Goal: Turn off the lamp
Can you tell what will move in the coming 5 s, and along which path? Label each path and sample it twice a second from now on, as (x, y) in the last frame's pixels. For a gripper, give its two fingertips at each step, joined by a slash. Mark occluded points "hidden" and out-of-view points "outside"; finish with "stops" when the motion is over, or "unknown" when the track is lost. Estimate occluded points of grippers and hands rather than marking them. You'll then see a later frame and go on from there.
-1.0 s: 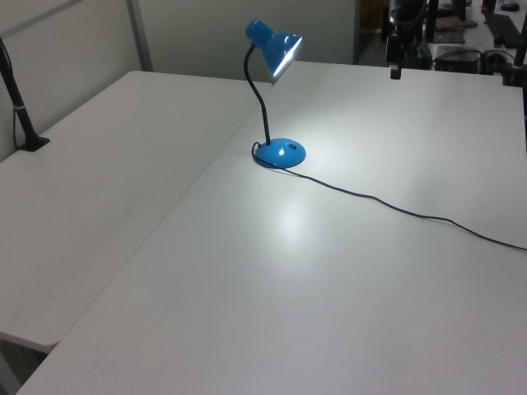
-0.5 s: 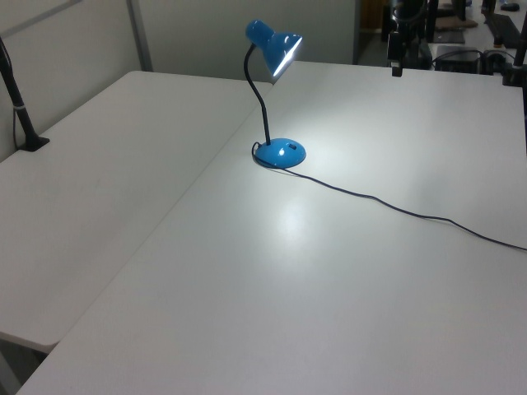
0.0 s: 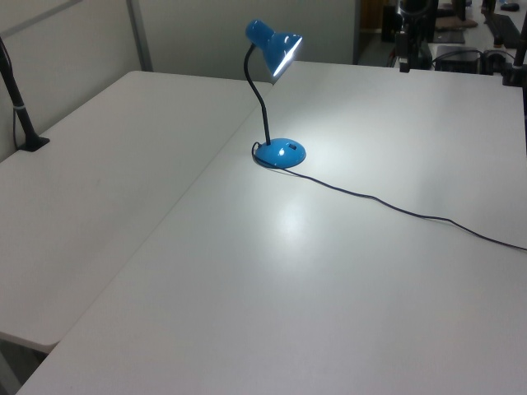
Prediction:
gripper: (412, 63)/(404, 72) (410, 79)/(410, 79) (357, 113)/(357, 113) (318, 126)/(318, 126) (302, 142)/(302, 142) (296, 149)/(295, 149) (296, 149)/(296, 149) (296, 151)/(296, 151) (307, 151)/(307, 151) (363, 108)/(361, 110) (412, 71)/(402, 85)

